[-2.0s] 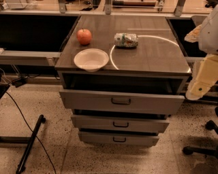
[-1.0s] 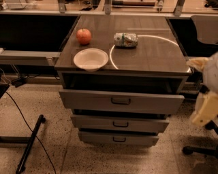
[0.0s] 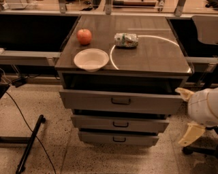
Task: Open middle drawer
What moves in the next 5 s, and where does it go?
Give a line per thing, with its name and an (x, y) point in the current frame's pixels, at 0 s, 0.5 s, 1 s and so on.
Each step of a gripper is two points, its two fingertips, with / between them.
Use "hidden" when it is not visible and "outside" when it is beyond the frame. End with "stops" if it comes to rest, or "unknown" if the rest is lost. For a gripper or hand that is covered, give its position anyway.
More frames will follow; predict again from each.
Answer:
robot gripper: (176, 90)/(180, 144) (169, 95)/(175, 147) (163, 101)/(171, 151) (155, 118)/(167, 164) (151, 123)/(165, 167) (148, 123)/(162, 166) (145, 126)/(156, 167) (145, 126)/(153, 166) (143, 123)/(150, 162) (140, 118)/(146, 154) (139, 117)/(144, 151)

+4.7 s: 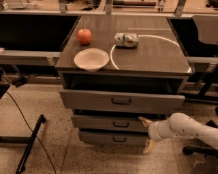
grey drawer with black handle: (120, 122) (120, 122) (120, 123) (120, 123) (120, 124) (120, 126) (120, 129) (120, 132) (120, 132) (120, 132) (120, 135)
robot gripper: (139, 117)/(144, 153) (140, 116)/(143, 150) (140, 117)/(142, 146) (140, 118)/(140, 142) (140, 121)/(140, 144) (141, 125)/(142, 147) (142, 125)/(145, 154) (143, 123)/(148, 161) (143, 123)/(147, 161) (143, 134)/(146, 157) (144, 144)/(145, 157)

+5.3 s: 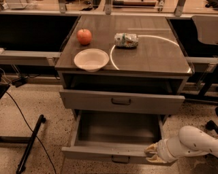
grey drawer with black handle: (120, 139) (119, 141) (119, 141) (119, 141) (119, 141) (119, 141) (119, 141) (119, 142) (119, 143) (119, 146) (119, 147)
robot gripper: (145, 151)/(146, 158) (148, 154)/(148, 159) (146, 146)/(149, 159) (143, 133)/(149, 161) (139, 132)/(145, 155) (136, 138)/(138, 146) (133, 142)/(134, 145) (134, 149)/(135, 151) (135, 154)/(136, 157) (138, 157)/(139, 160) (142, 152)/(144, 156)

